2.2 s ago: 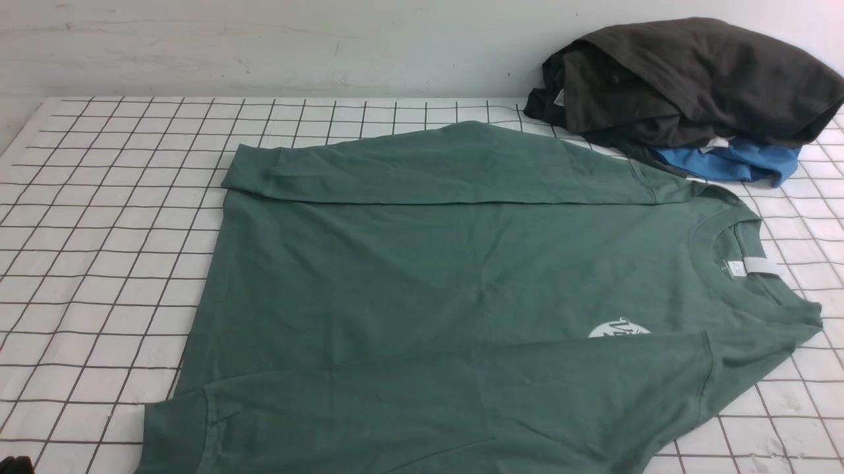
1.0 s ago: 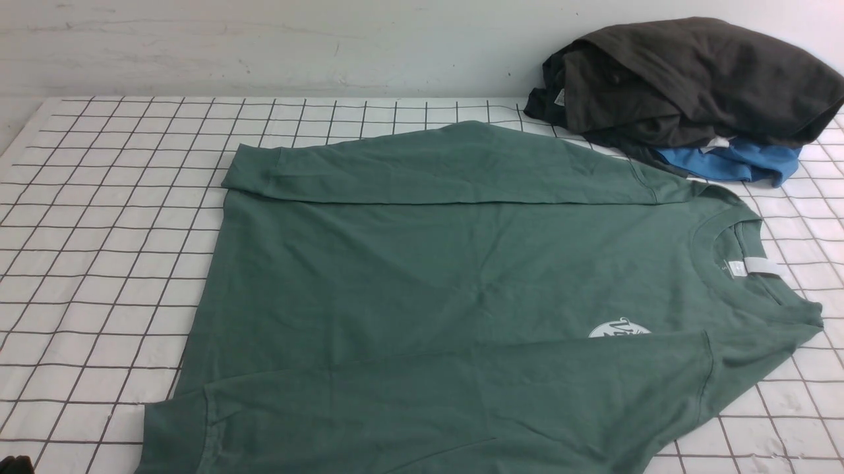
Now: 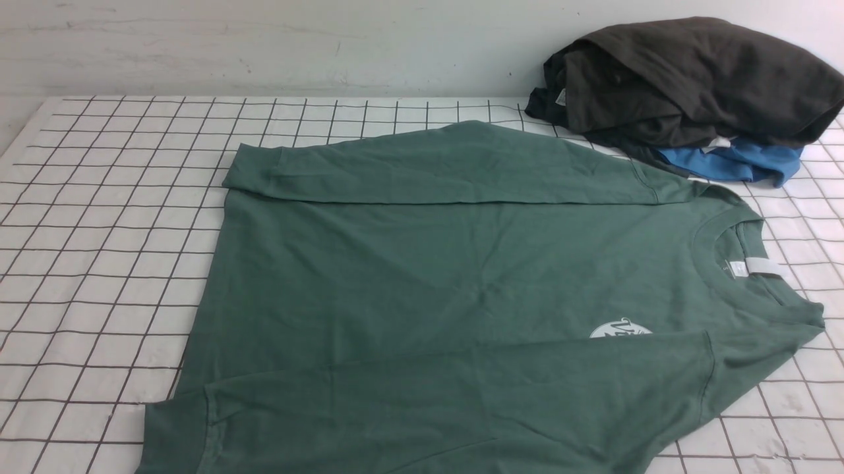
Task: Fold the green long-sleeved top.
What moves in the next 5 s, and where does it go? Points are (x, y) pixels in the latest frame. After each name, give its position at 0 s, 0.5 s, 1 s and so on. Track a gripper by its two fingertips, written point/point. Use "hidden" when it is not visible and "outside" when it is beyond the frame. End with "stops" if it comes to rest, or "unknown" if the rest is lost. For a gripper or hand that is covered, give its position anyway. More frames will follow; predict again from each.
green long-sleeved top: (462, 313) (462, 313) (462, 313) (462, 313) (461, 313) (454, 309) (444, 302) (443, 299) (445, 299) (449, 300) (454, 302)
robot's left gripper: outside (53, 269)/(53, 269) (136, 425)/(167, 419) (135, 435)/(167, 429) (147, 383)/(147, 383) (137, 337)/(137, 337) (129, 135)/(129, 135) (186, 220)/(187, 220) (302, 129)/(302, 129) (683, 17)/(683, 17) outside
robot's right gripper: outside outside (744, 369)/(745, 369) (716, 357)/(717, 357) (704, 361)/(705, 361) (708, 356)/(709, 356) (708, 356)/(709, 355) (706, 356)/(706, 356) (710, 355)/(710, 355) (748, 388)/(748, 388) outside

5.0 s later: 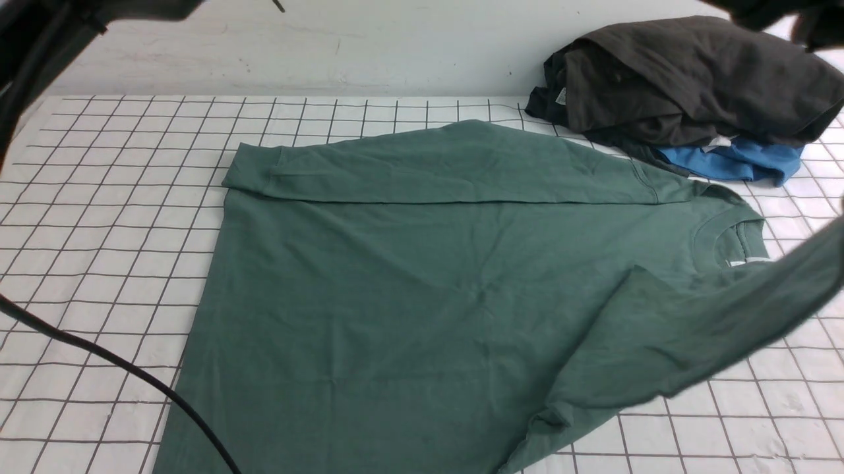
robot's left gripper: outside outside (533, 126)/(533, 126) (362, 155)/(362, 155) (324, 141)/(324, 141) (292, 162)/(292, 162) (289, 179)/(289, 179) (264, 200)/(265, 200) (233, 199)/(233, 199) (235, 173)/(241, 175) (222, 199)/(246, 207)
robot's right gripper: outside outside outside outside (809, 365)/(816, 364) (701, 274)/(741, 272) (693, 296)/(713, 291) (768, 291)/(768, 291) (725, 282)/(726, 282) (715, 279)/(719, 278) (683, 270)/(715, 264)

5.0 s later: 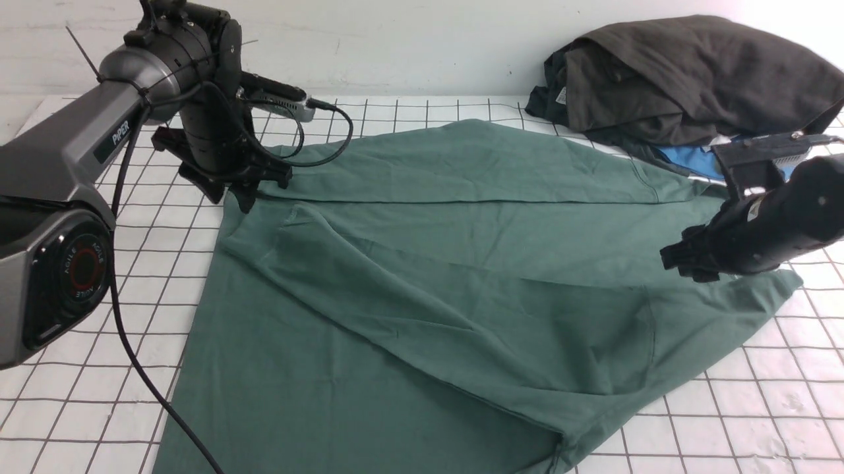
robot's left gripper: (222, 199)/(246, 207) (231, 227)/(254, 234) (231, 227)/(255, 234) (238, 229)/(261, 235) (238, 229)/(262, 235) (238, 229)/(262, 235) (235, 208)/(259, 215) (230, 186)/(255, 193) (217, 145)/(244, 146) (234, 184)/(255, 182) (240, 180)/(250, 179)
robot's right gripper: (683, 270)/(715, 264) (705, 307)/(708, 306) (701, 309)/(705, 309) (674, 302)/(709, 296) (713, 297)/(714, 297) (761, 352)/(762, 352) (749, 308)/(773, 302) (763, 316)/(769, 315) (753, 294)/(753, 294) (694, 258)/(694, 258) (697, 267)/(697, 267)

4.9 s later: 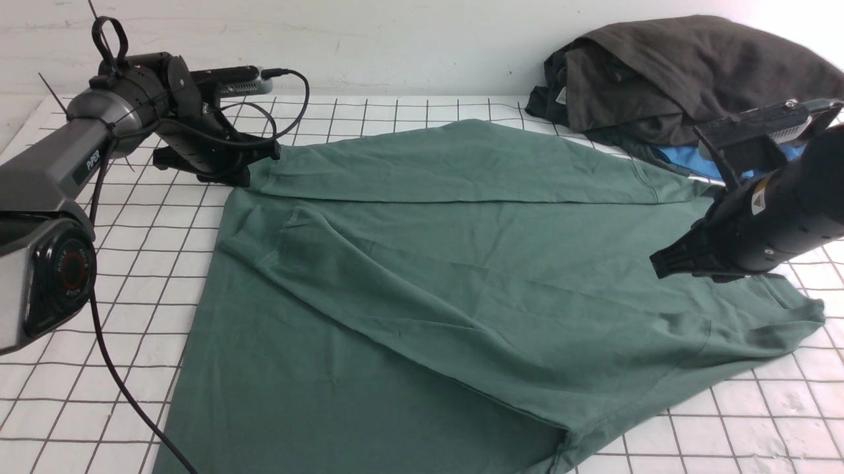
robot's left gripper: (244, 179)/(247, 179) (226, 177)/(251, 176) (231, 148)/(232, 148) (234, 219)/(235, 219) (222, 277)/(223, 277) (183, 299)/(219, 315) outside outside (176, 442)/(177, 443) (170, 427)/(171, 428) (170, 426)/(171, 427)
robot's right gripper: (696, 266)/(697, 265) (697, 268)/(697, 268) (696, 265)/(696, 265) (716, 268)/(716, 268) (708, 261)/(708, 261) (704, 266)/(704, 266) (638, 271)/(638, 271) (642, 262)/(642, 262) (723, 427)/(723, 397) (713, 404)/(713, 374) (703, 378)/(704, 371)

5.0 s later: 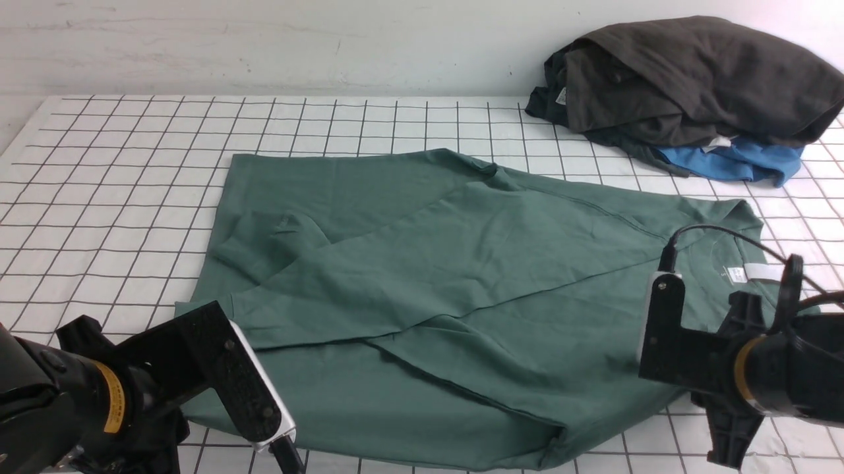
green long-sleeved top: (456, 307) (462, 255) (453, 245) (459, 243) (460, 241) (462, 236) (462, 221) (460, 216) (457, 215) (463, 217) (466, 215)
robot's left gripper: (170, 426)/(171, 427) (161, 233)/(164, 235) (217, 165)/(219, 166) (262, 292)/(274, 301) (258, 331)/(267, 341) (230, 238)/(230, 239) (206, 78)/(207, 78) (207, 110)/(230, 114) (201, 105)/(219, 111) (162, 90)/(213, 102) (182, 151)/(222, 162)
robot's right gripper: (700, 381)/(701, 372) (725, 243)/(725, 242) (691, 159)/(692, 158) (694, 206)/(695, 205) (694, 210)/(695, 209) (715, 198)/(716, 197) (655, 145)/(655, 144) (616, 129)/(634, 123) (537, 179)/(538, 179) (505, 173)/(505, 173) (547, 107)/(547, 107)

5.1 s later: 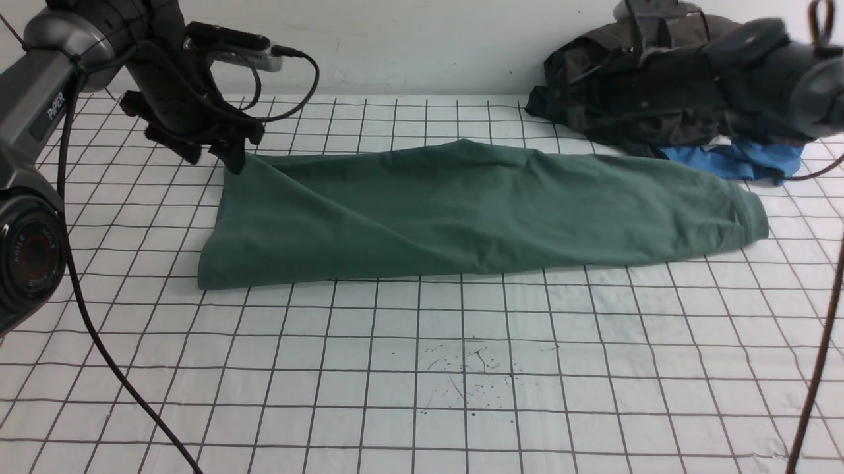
green long-sleeved top: (467, 215) (465, 216) (464, 216) (464, 216) (464, 216) (453, 221) (441, 225) (432, 229) (427, 232) (422, 236) (521, 229)
robot's left gripper: (198, 157)/(235, 166) (216, 250)/(224, 252) (142, 177)/(152, 179) (169, 296)/(204, 297) (165, 287)/(165, 287) (189, 270)/(199, 269) (218, 285)/(224, 286) (164, 300)/(168, 301) (107, 202)/(147, 209) outside/(52, 183) outside/(51, 389)
robot's right gripper: (552, 100)/(552, 100) (680, 214)/(680, 214) (745, 186)/(747, 186) (715, 211)/(728, 212) (725, 213)/(739, 213) (710, 209)/(734, 211) (707, 205)/(732, 207) (705, 204)/(734, 206) (676, 235)/(720, 241) (710, 205)/(713, 205) (791, 63)/(795, 63)

